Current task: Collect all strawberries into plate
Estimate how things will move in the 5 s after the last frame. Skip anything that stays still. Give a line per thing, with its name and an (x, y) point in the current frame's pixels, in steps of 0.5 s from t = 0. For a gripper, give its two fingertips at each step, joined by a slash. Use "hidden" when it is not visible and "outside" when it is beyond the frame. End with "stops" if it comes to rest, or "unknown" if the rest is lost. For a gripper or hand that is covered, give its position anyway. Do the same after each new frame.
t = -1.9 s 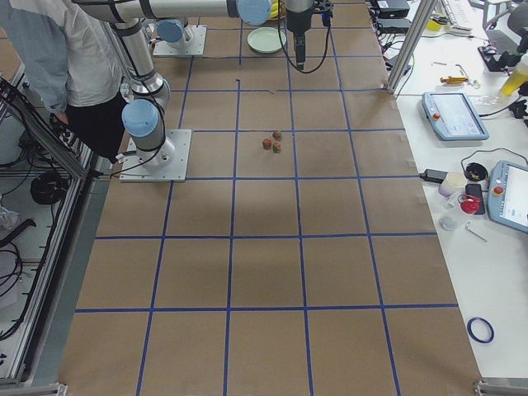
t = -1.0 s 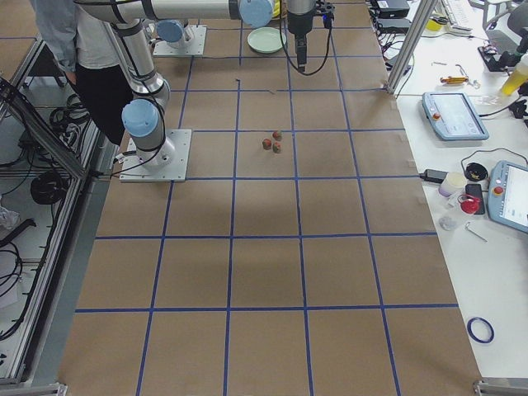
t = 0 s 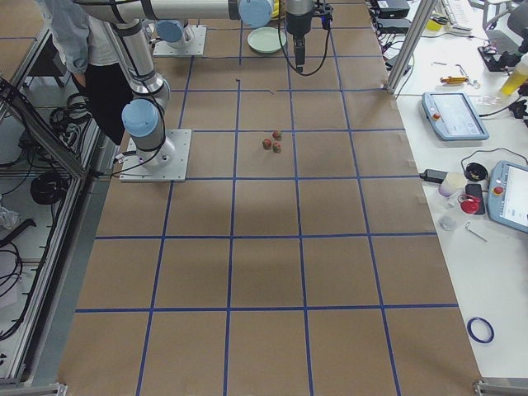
red strawberry: (277, 135) (277, 135) (277, 135) (277, 135) (277, 135) (277, 135) (277, 135) (278, 129) (280, 114) (281, 99) (270, 90)
robot's right gripper: (298, 55)/(299, 72) (297, 57)/(298, 73) (295, 59)/(296, 75) (287, 77)/(288, 93) (277, 107)/(278, 123) (272, 122)/(273, 137) (274, 122)/(276, 137) (274, 126)/(275, 138) (278, 128)/(279, 133) (280, 98)/(280, 103) (259, 77)/(258, 81)

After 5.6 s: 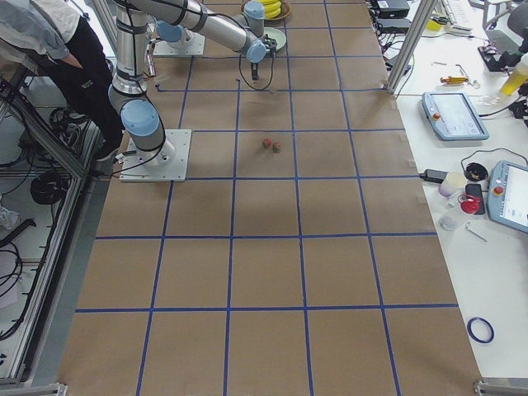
red strawberry: (276, 148) (276, 148) (276, 148) (276, 148) (276, 148) (276, 148) (279, 145) (283, 142) (285, 138) (283, 104) (279, 82)
robot's right gripper: (255, 71)/(255, 80) (270, 77)/(270, 91) (273, 104)/(275, 118) (272, 128)/(273, 144) (271, 131)/(272, 148) (272, 136)/(273, 152) (274, 140)/(274, 151) (278, 142)/(279, 149) (286, 119)/(286, 125) (282, 85)/(281, 91) (277, 70)/(275, 76)

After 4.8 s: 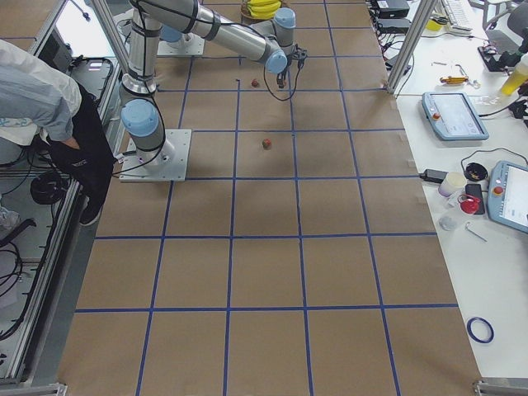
red strawberry: (281, 84) (276, 79) (271, 75) hidden hidden hidden hidden hidden hidden (271, 75) hidden
red strawberry: (266, 144) (266, 144) (266, 144) (266, 144) (266, 144) (266, 144) (269, 139) (279, 119) (280, 100) (280, 80) hidden
robot's right gripper: (281, 73)/(280, 79) (273, 71)/(270, 78) (279, 67)/(276, 81) (276, 100)/(276, 115) (266, 129)/(269, 145) (262, 135)/(265, 150) (263, 142)/(264, 147) (277, 116)/(278, 121) (278, 79)/(277, 84) (279, 77)/(278, 82) (279, 75)/(279, 88)

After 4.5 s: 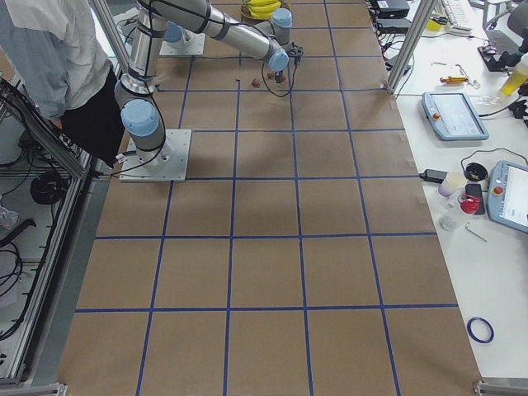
red strawberry: (271, 75) hidden hidden hidden (271, 75) (271, 75) (271, 75) (271, 75) (271, 75) (272, 71) (274, 63)
robot's left gripper: outside outside outside outside outside outside (286, 19)/(288, 30) (277, 53)/(279, 63) (271, 68)/(272, 78) (271, 72)/(272, 78) (277, 59)/(276, 64)
robot's right gripper: (279, 77)/(278, 82) (279, 75)/(279, 88) (280, 95)/(283, 110) (286, 81)/(290, 98) (289, 53)/(291, 70) (293, 51)/(293, 67) (293, 49)/(293, 65) stops

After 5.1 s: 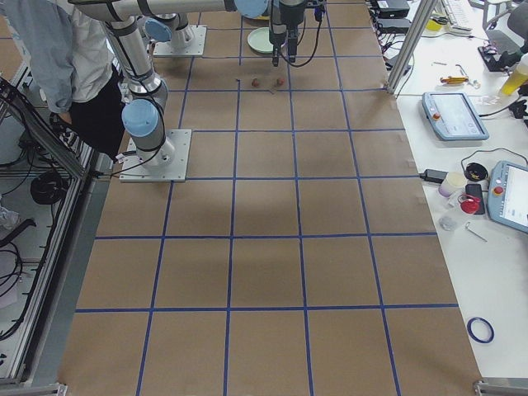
red strawberry: (275, 62) (274, 56) (273, 49) (271, 43) (271, 43) (271, 43) (271, 43) (271, 43) (271, 43) (271, 43) hidden
red strawberry: (280, 81) (280, 81) (280, 81) (280, 81) (280, 81) (280, 81) (280, 81) (281, 68) (276, 52) (269, 37) hidden
robot's left gripper: (277, 56)/(277, 61) (273, 35)/(272, 40) (271, 34)/(270, 43) (282, 43)/(285, 54) (286, 68)/(290, 77) (284, 78)/(287, 85) (285, 80)/(286, 82) (287, 66)/(287, 68) (283, 44)/(283, 46) (272, 39)/(271, 41) (272, 45)/(273, 56)

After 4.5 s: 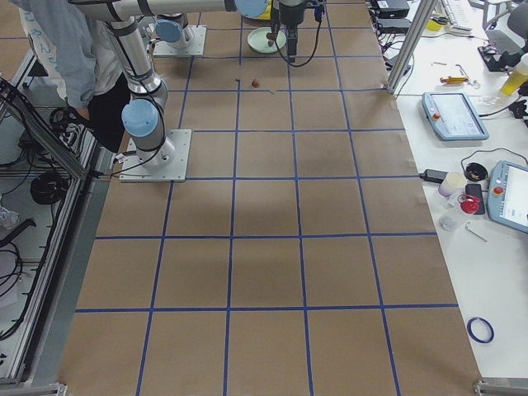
red strawberry: (255, 82) (255, 82) (255, 82) (255, 82) (259, 75) (263, 67) (266, 58) (264, 43) (262, 34) stops
red strawberry: (269, 36) hidden hidden hidden hidden hidden (260, 47) stops
robot's left gripper: (272, 39)/(271, 42) (272, 45)/(273, 56) (261, 71)/(263, 81) (256, 79)/(257, 89) (254, 80)/(255, 88) (261, 75)/(261, 80) (271, 47)/(271, 51) (266, 33)/(265, 37) (276, 17)/(275, 27) outside outside

